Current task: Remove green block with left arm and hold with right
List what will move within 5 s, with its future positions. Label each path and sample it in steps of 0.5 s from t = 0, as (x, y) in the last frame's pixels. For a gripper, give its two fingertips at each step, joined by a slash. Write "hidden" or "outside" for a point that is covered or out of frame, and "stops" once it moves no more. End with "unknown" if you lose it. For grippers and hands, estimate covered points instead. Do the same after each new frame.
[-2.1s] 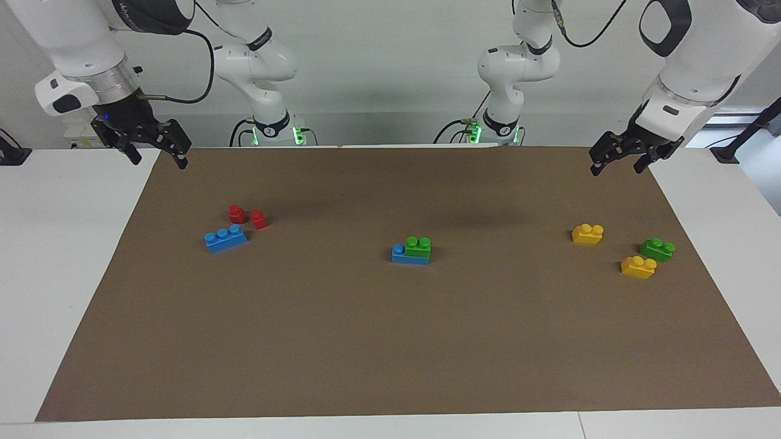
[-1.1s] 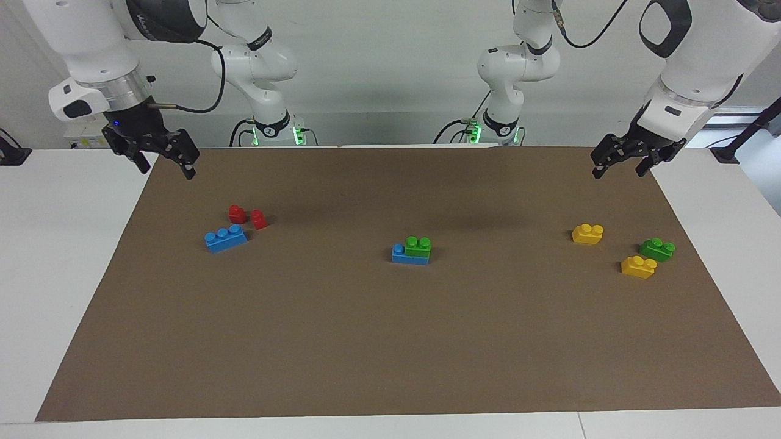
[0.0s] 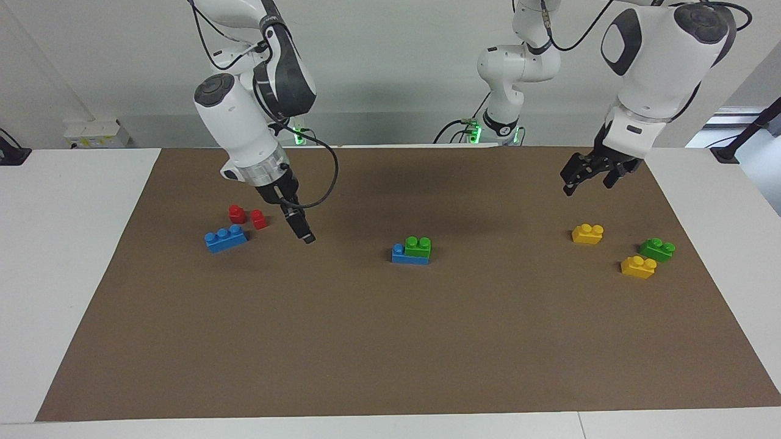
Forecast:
robot's left gripper: (572, 192)/(608, 185) (519, 191)/(548, 177) (476, 196)/(491, 174) (452, 216)/(455, 190) (441, 233)/(441, 206) (440, 242)/(436, 215) (428, 252)/(425, 224) (427, 255)/(423, 228) (425, 259)/(421, 232) (423, 256)/(422, 246) (426, 253)/(425, 243)
robot's right gripper: (301, 216)/(310, 240) (339, 226)/(343, 253) (367, 234)/(368, 262) (386, 238)/(386, 265) (392, 241)/(392, 267) (394, 245)/(395, 269) (395, 254)/(396, 264) stops

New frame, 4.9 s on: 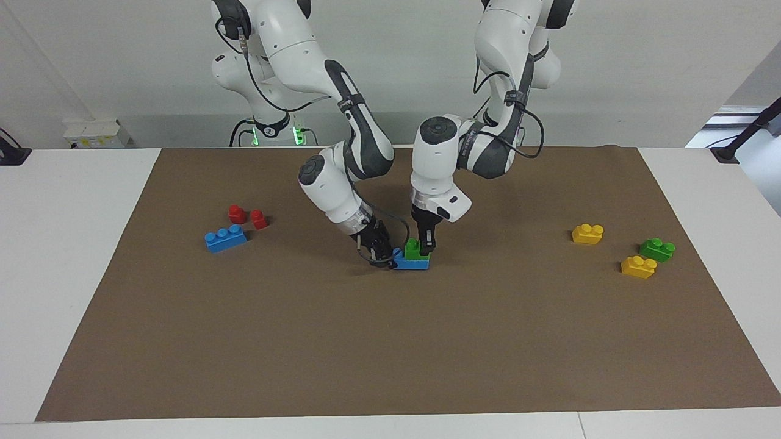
green block: (416, 250) (451, 240) (490, 241) (566, 249) (585, 262) (600, 281) (605, 288) stops
long blue block: (410, 260) (410, 260) (393, 262) (248, 266) (251, 267) (268, 273) stops
robot's left gripper: (424, 255)/(423, 245) (463, 243)/(461, 233) (519, 251)/(517, 240) (574, 256)/(576, 246) (595, 274)/(599, 265) (608, 287)/(610, 279) (614, 295)/(615, 286) (619, 302)/(621, 278) (621, 286)/(631, 261) (606, 234)/(633, 218) (601, 177)/(638, 172)
robot's right gripper: (394, 258)/(394, 267) (396, 258)/(396, 268) (343, 262)/(343, 274) (233, 266)/(232, 277) (240, 269)/(239, 280) (254, 273)/(254, 284) (251, 264)/(249, 291) (236, 247)/(238, 275) (194, 197)/(220, 212) (164, 148)/(203, 155) (158, 160)/(199, 166)

